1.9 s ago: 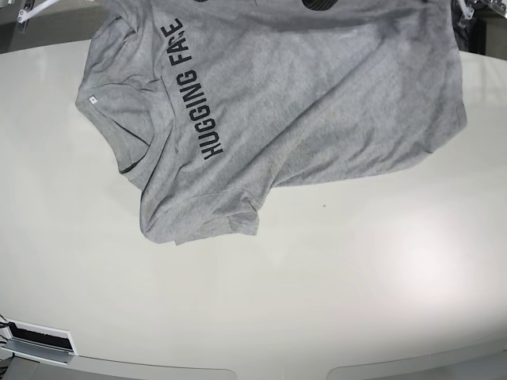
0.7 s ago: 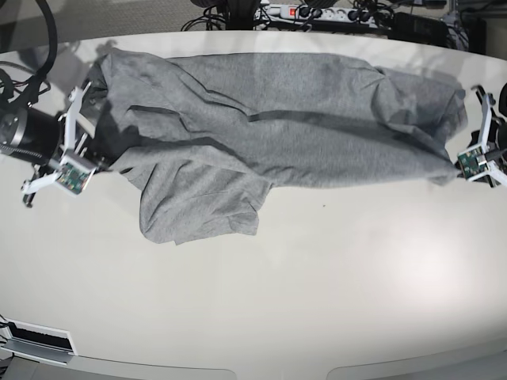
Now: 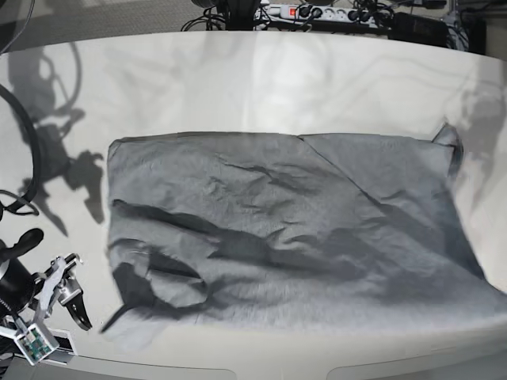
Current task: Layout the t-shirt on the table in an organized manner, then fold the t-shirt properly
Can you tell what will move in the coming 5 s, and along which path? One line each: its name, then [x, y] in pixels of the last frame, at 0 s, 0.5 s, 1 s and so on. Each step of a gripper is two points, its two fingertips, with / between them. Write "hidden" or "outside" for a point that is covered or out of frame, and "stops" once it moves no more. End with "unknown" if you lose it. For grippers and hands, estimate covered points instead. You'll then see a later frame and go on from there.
grey t-shirt: [288, 234] [265, 203] [265, 203] [262, 200] [259, 197] [256, 194] [252, 193] [253, 191] [253, 187] [253, 177] [253, 170]
robot's left gripper: outside [474, 237]/[454, 200] [436, 143]/[427, 105] [445, 155]/[434, 121] [429, 147]/[429, 146] [454, 141]/[454, 140] [445, 150]/[441, 118] [427, 155]/[419, 128] [422, 137]/[421, 135] [459, 151]/[459, 148] [458, 136]/[459, 133]
robot's right gripper: [91, 326]/[54, 353] [142, 220]/[120, 254] [177, 141]/[159, 169] [169, 139]/[152, 165] [148, 161]/[146, 163] [117, 151]/[116, 154] [129, 154]/[128, 156] [148, 142]/[147, 145] [140, 154]/[139, 157] [107, 134]/[106, 137] [105, 135]/[104, 138]

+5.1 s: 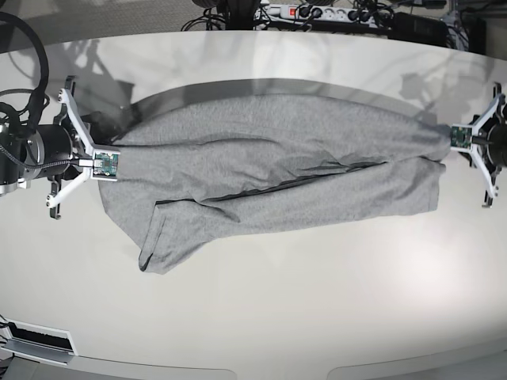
grey t-shirt: [253, 169] [257, 165] [255, 177] [252, 189] [251, 192] [251, 192] [252, 191] [253, 191] [254, 189] [257, 187] [253, 189]
robot's left gripper: [456, 147]/[457, 144] [434, 145]/[434, 142] [439, 171]/[438, 168] [441, 188]/[440, 186] [455, 219]/[448, 199] [454, 198]/[447, 173] [445, 185]/[438, 160] [432, 184]/[424, 159] stops
robot's right gripper: [110, 141]/[110, 144] [114, 154]/[114, 157] [108, 181]/[107, 184] [111, 178]/[110, 181] [108, 209]/[96, 228] [132, 176]/[121, 200] [162, 142]/[143, 172] [144, 166]/[133, 177] [141, 188]/[139, 190] [131, 152]/[130, 155] [109, 198]/[108, 200]

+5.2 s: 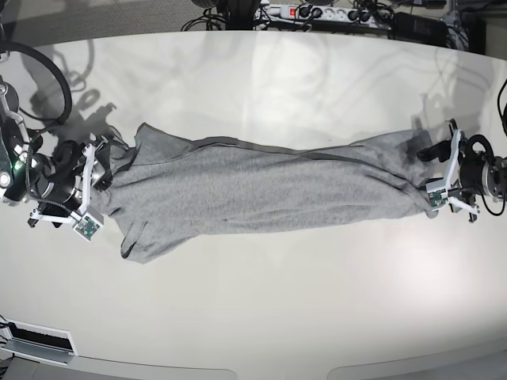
grey t-shirt: [250, 191] [250, 191] [250, 191] [249, 190] [240, 182] [233, 176] [241, 182] stops
robot's left gripper: [435, 183]/[428, 159] [435, 183]/[428, 159] [435, 183]/[428, 159] [434, 183]/[427, 159] [437, 181]/[429, 156] [437, 180]/[430, 156] [429, 167]/[422, 141] [416, 114]/[412, 88] [417, 154]/[409, 128] [426, 186]/[418, 161] [419, 174]/[412, 149]
robot's right gripper: [110, 184]/[91, 204] [160, 130]/[143, 152] [172, 132]/[148, 150] [159, 148]/[158, 149] [162, 123]/[161, 125] [127, 98]/[127, 100] [115, 168]/[113, 170] [138, 183]/[137, 184] stops

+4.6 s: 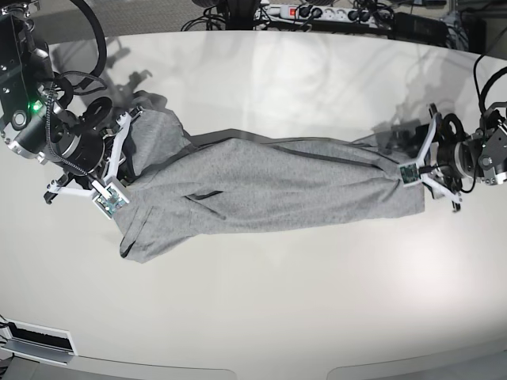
grey t-shirt: [242, 184] [242, 184] [242, 184] [246, 174] [247, 164] [252, 134] [255, 120] stops
robot's left gripper: [423, 178]/[416, 152] [419, 175]/[413, 158] [420, 167]/[419, 164] [436, 146]/[436, 143] [453, 133]/[453, 131] [458, 60]/[459, 58] [451, 54]/[452, 52] [446, 106]/[447, 90] [413, 149]/[413, 149] [400, 178]/[400, 177] [406, 207]/[406, 207]
robot's right gripper: [137, 180]/[136, 181] [137, 180]/[136, 181] [138, 179]/[136, 180] [134, 151]/[133, 152] [113, 123]/[113, 124] [124, 46]/[123, 48] [135, 10]/[135, 11] [157, 28]/[154, 62] [188, 148]/[187, 150] [172, 192]/[171, 193] [190, 198]/[171, 217]

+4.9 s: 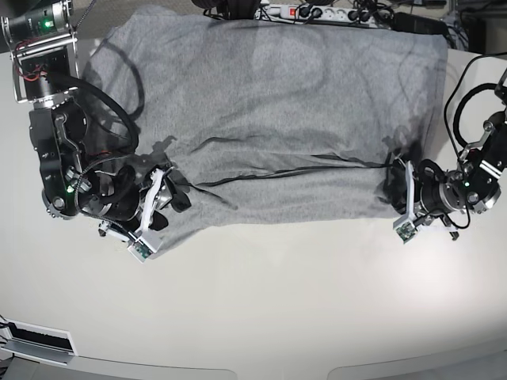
robot's left gripper: [407, 209]/[407, 209] [405, 206]/[405, 206] [406, 203]/[406, 203] [413, 212]/[413, 212] [435, 255]/[434, 255] [412, 224]/[412, 224] [417, 188]/[417, 187] [410, 214]/[410, 214] [425, 249]/[425, 249] [398, 211]/[398, 211] [382, 213]/[382, 213]
robot's right gripper: [192, 201]/[173, 219] [198, 183]/[180, 206] [186, 188]/[166, 209] [169, 229]/[168, 231] [166, 255]/[164, 257] [147, 265]/[126, 279] [161, 230]/[141, 243] [179, 200]/[162, 216] [164, 206]/[145, 220] [167, 198]/[155, 209] [176, 199]/[175, 200]

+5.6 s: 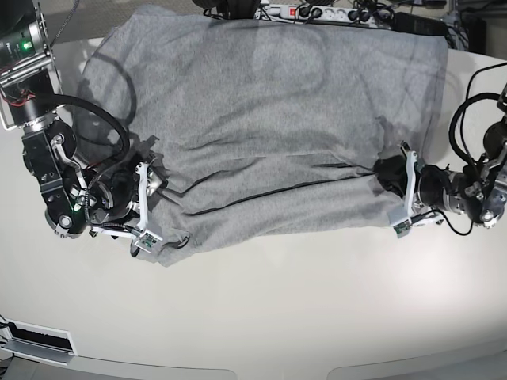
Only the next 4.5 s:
grey t-shirt: [252, 132] [252, 132] [252, 132] [251, 134] [247, 145] [248, 148] [246, 154] [243, 163] [243, 167] [244, 167]
robot's left gripper: [390, 180]/[389, 179] [398, 172]/[398, 171] [388, 129]/[387, 129] [365, 139]/[364, 139] [375, 182]/[375, 182] [380, 181]/[380, 181] [378, 178]/[378, 178] [378, 180]/[378, 179] [383, 202]/[383, 201] [386, 159]/[385, 159]
robot's right gripper: [165, 184]/[144, 207] [182, 174]/[182, 175] [163, 136]/[163, 137] [154, 151]/[153, 152] [139, 182]/[138, 183] [171, 134]/[170, 135] [150, 153]/[149, 154] [135, 209]/[134, 210] [150, 244]/[149, 245] [166, 171]/[165, 172]

